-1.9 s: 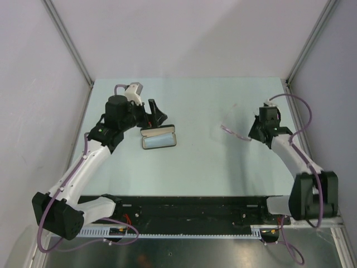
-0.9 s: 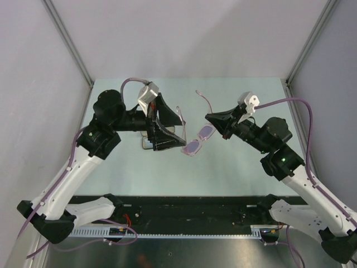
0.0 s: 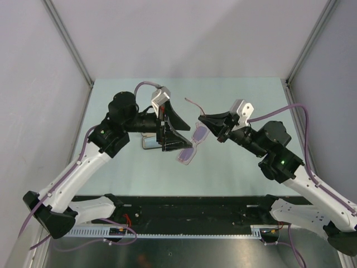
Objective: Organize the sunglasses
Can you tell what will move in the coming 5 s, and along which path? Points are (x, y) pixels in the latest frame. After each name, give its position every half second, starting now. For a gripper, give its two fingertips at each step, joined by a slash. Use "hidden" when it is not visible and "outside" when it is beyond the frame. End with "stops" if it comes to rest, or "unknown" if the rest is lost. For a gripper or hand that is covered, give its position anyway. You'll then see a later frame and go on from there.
pink sunglasses with purple lenses: (193, 141) (196, 144) (200, 145) (202, 145) (200, 144) (200, 143) (200, 143) (201, 143) (205, 139) (206, 135) (198, 112)
robot's left gripper: (191, 129)/(193, 144) (184, 113)/(189, 130) (186, 122)/(188, 132) (195, 139)/(195, 143) (194, 142)/(192, 148) (193, 148)/(193, 150) (194, 150)/(194, 150) (195, 149)/(195, 149) (198, 146)/(198, 146) (199, 140)/(199, 140) (193, 119)/(193, 119)
robot's right gripper: (199, 116)/(199, 116) (199, 119)/(199, 119) (210, 117)/(210, 117) (206, 116)/(206, 116) (207, 115)/(207, 115) (205, 114)/(205, 114) (205, 114)/(205, 114) (202, 116)/(205, 109) (200, 118)/(210, 101) (204, 120)/(219, 97) (212, 123)/(230, 99)

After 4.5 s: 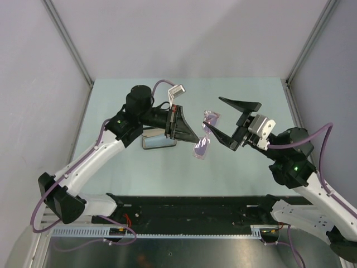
pink sunglasses with purple lenses: (206, 135) (198, 112) (197, 114) (196, 115) (197, 115) (197, 114) (196, 113) (195, 112) (194, 110) (193, 109) (193, 106)
robot's left gripper: (199, 140)/(199, 140) (193, 119)/(193, 119) (192, 121)/(192, 121) (192, 122)/(192, 122) (192, 121)/(192, 121) (192, 120)/(192, 120) (192, 120)/(192, 120) (190, 118)/(190, 118) (189, 116)/(189, 116) stops
robot's right gripper: (204, 120)/(218, 97) (212, 123)/(230, 99) (214, 84)/(215, 83) (199, 95)/(199, 95) (200, 98)/(200, 98) (196, 99)/(206, 92) (206, 94)/(223, 86) (199, 99)/(208, 92) (191, 107)/(198, 98) (192, 105)/(195, 101) (195, 102)/(205, 96)

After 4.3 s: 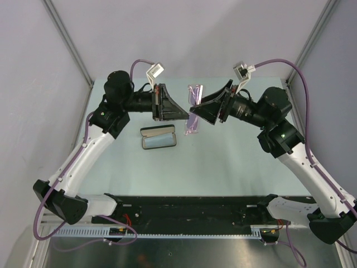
pink sunglasses with purple lenses: (194, 109) (193, 107) (192, 104) (192, 101) (192, 101) (191, 101) (191, 101) (194, 100) (203, 101) (209, 104) (213, 103)
robot's left gripper: (189, 116)/(189, 116) (189, 116)/(189, 116) (188, 110)/(188, 110) (188, 109)/(188, 109) (188, 108)/(188, 108) (188, 109)/(188, 109) (188, 109)/(188, 109) (187, 106)/(189, 108) (144, 104)/(155, 98) (129, 125)/(132, 122) (144, 133)/(144, 133)
robot's right gripper: (191, 107)/(196, 101) (190, 106)/(199, 98) (211, 95)/(220, 91) (200, 98)/(206, 97) (197, 100)/(202, 97) (193, 99)/(195, 97) (191, 100)/(192, 99) (194, 98)/(194, 98) (205, 101)/(205, 101) (210, 104)/(210, 104) (214, 102)/(214, 102)

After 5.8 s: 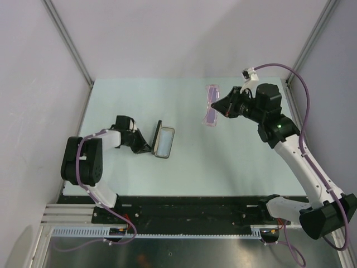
pink sunglasses with purple lenses: (211, 106) (195, 124) (186, 139) (175, 140) (169, 140) (170, 140) (171, 140) (170, 140) (168, 140) stops
robot's left gripper: (152, 150)/(152, 150) (158, 153)/(158, 153) (149, 147)/(149, 147) (136, 141)/(138, 139) stops
robot's right gripper: (212, 105)/(212, 105) (197, 124)/(197, 124) (186, 136)/(186, 136) (172, 136)/(172, 136) (171, 136)/(171, 136) (174, 136)/(174, 136) (174, 137)/(174, 137) (173, 136)/(173, 135) (170, 136)/(172, 136) (169, 138)/(172, 137) (166, 132)/(169, 131)

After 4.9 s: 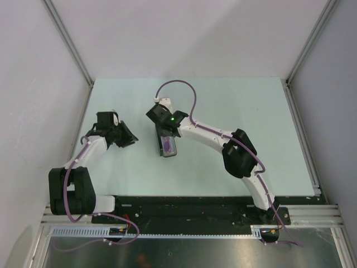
robot's left gripper: (134, 141)/(137, 139) (135, 142)/(140, 138) (141, 141)/(152, 136) (143, 140)/(154, 136) (143, 140)/(154, 136) (142, 140)/(154, 136) (139, 138)/(151, 133) stops
robot's right gripper: (166, 132)/(169, 131) (173, 133)/(177, 132) (168, 126)/(170, 125) (167, 132)/(167, 132) (169, 134)/(169, 134) (168, 134)/(170, 134) (162, 132)/(167, 130) (166, 137)/(172, 135) stops

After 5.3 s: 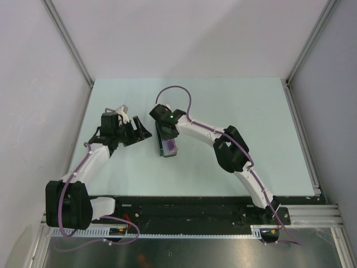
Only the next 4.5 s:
robot's right gripper: (166, 139)/(170, 138) (167, 139)/(169, 139) (167, 138)/(169, 138) (164, 139)/(166, 139) (164, 138)/(166, 139) (163, 139)/(165, 139) (163, 140)/(165, 140) (163, 140)/(163, 140) stops

